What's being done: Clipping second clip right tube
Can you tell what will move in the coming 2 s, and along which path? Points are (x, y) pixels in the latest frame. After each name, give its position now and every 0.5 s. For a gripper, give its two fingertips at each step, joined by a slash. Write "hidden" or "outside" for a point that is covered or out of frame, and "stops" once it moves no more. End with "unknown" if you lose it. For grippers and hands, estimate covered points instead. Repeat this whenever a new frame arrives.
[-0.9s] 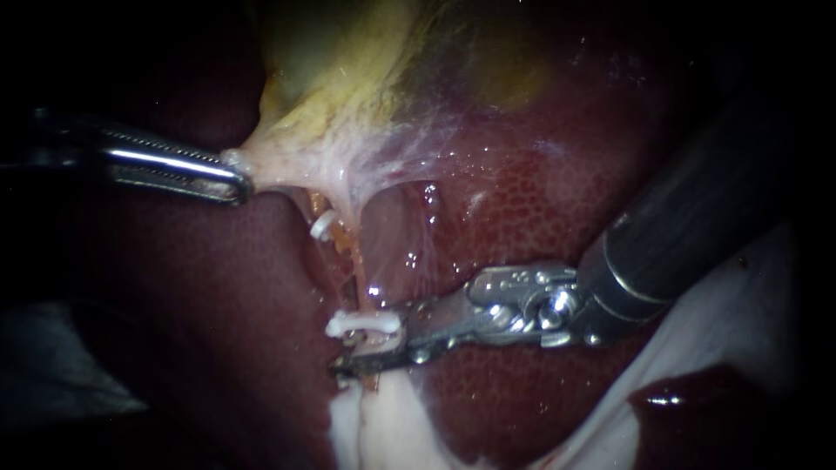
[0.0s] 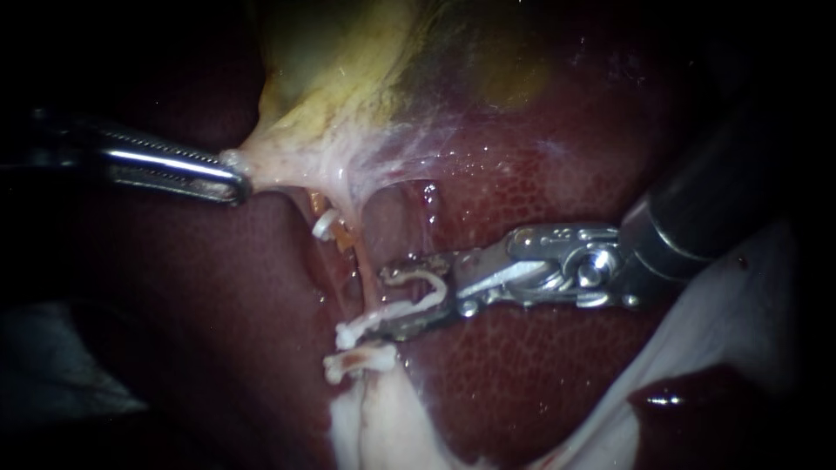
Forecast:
open white surgical clip: (398, 303) (396, 299) (376, 312) (362, 324) (347, 336)
right gripper: (354, 336)/(384, 273) (362, 325)/(379, 268) (329, 346)/(341, 295) (314, 358)/(319, 311) (299, 371)/(298, 326)

